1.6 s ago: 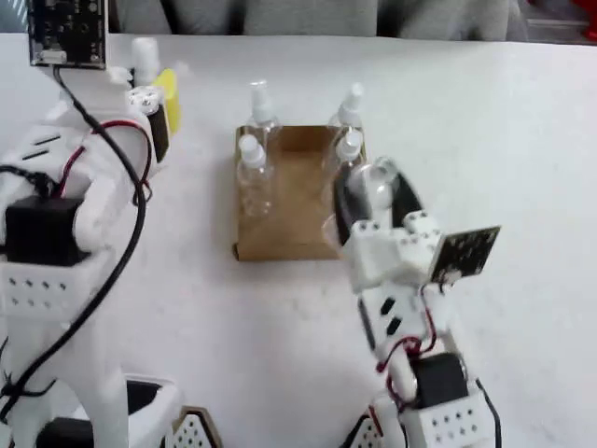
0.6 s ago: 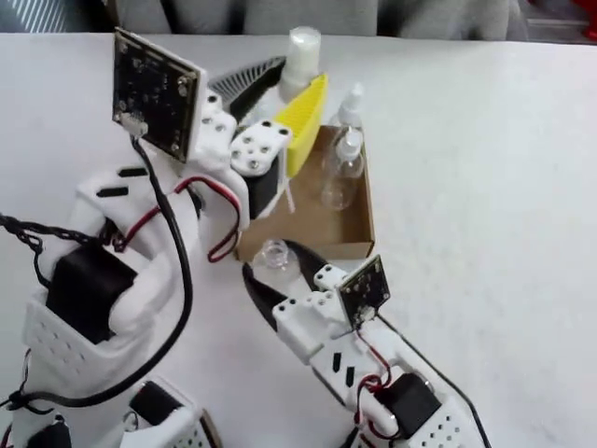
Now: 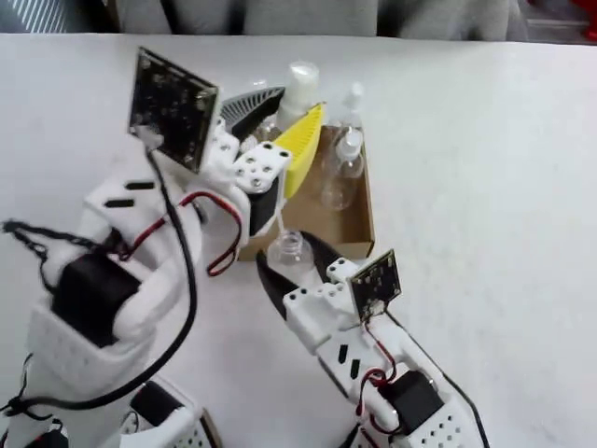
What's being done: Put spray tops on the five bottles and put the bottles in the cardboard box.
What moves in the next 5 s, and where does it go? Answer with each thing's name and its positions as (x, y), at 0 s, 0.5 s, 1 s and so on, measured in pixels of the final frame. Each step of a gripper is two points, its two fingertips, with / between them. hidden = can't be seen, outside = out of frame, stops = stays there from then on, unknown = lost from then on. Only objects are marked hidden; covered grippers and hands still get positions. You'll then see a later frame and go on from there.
white spray top: (298, 101) (306, 127) (306, 161) (293, 197) (286, 214) (289, 221) (291, 229) (299, 228) (315, 215) (347, 200) (383, 187)
clear plastic bottle: (290, 262) (291, 262) (292, 262) (292, 262) (292, 262) (293, 262) (293, 262) (295, 261) (304, 255) (326, 237) (348, 214)
left gripper: (285, 89)/(322, 104) (294, 118)/(328, 132) (295, 155)/(327, 167) (282, 191)/(313, 203) (276, 208)/(306, 219) (278, 214)/(308, 226) (280, 220)/(311, 233) (282, 223)/(321, 247) (279, 223)/(337, 275) (258, 223)/(321, 276) (217, 220)/(250, 235)
right gripper: (259, 250)/(300, 231) (260, 251)/(302, 231) (260, 252)/(302, 231) (260, 252)/(302, 231) (261, 252)/(303, 232) (262, 251)/(304, 232) (263, 250)/(306, 232) (266, 249)/(310, 232) (275, 241)/(322, 229) (303, 217)/(353, 211) (333, 186)/(388, 191)

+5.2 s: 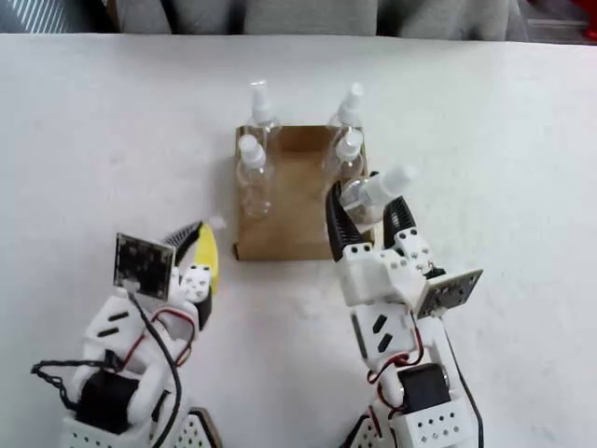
white spray top: (387, 186) (383, 168) (368, 155) (371, 156) (371, 154) (369, 155) (357, 160) (353, 162) (359, 167) (367, 172) (375, 177)
clear plastic bottle: (351, 210) (350, 199) (341, 189) (346, 191) (350, 191) (352, 192) (344, 198) (342, 199) (345, 202) (349, 206) (353, 210)
clear bottle with spray top: (343, 171) (343, 171) (343, 171) (343, 171) (343, 171) (343, 169) (337, 162) (335, 161) (339, 163) (344, 164) (349, 166)
left gripper: (201, 222)/(208, 223) (152, 227)/(159, 227) (160, 260)/(170, 264) stops
right gripper: (337, 181)/(393, 189) (333, 167)/(389, 175) (323, 161)/(373, 165) (327, 164)/(375, 168) (330, 165)/(375, 168) (331, 166)/(373, 169) (325, 175)/(365, 171) (324, 176)/(364, 171) (327, 176)/(372, 172) (330, 177)/(382, 174) (334, 178)/(393, 175)

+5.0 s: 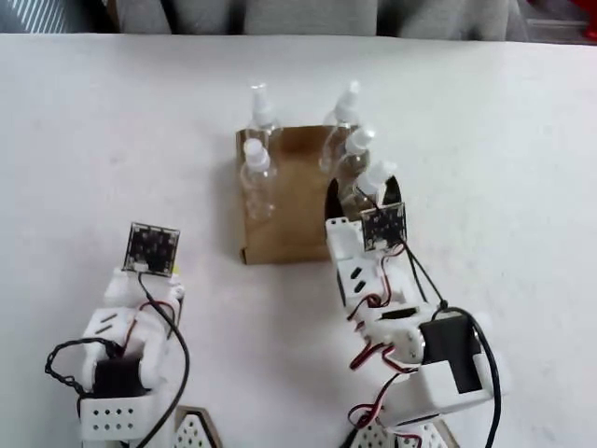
white spray top: (375, 177) (375, 176) (375, 175) (371, 175) (363, 177) stops
left gripper: (164, 262)/(173, 266) (164, 262)/(173, 266) (164, 262)/(173, 266) (164, 262)/(173, 266) (164, 262)/(173, 266) (164, 262)/(173, 266) (164, 263)/(173, 267) (164, 264)/(173, 269) (164, 265)/(173, 270) (164, 270)/(173, 275) (162, 291)/(171, 294)
right gripper: (334, 178)/(393, 175) (336, 177)/(402, 175) (337, 176)/(411, 175) (339, 173)/(419, 174) (340, 167)/(422, 168) (341, 160)/(427, 160) (366, 156)/(454, 162) (392, 160)/(467, 170) (393, 199)/(410, 200) (381, 258)/(390, 260) (375, 296)/(384, 297)

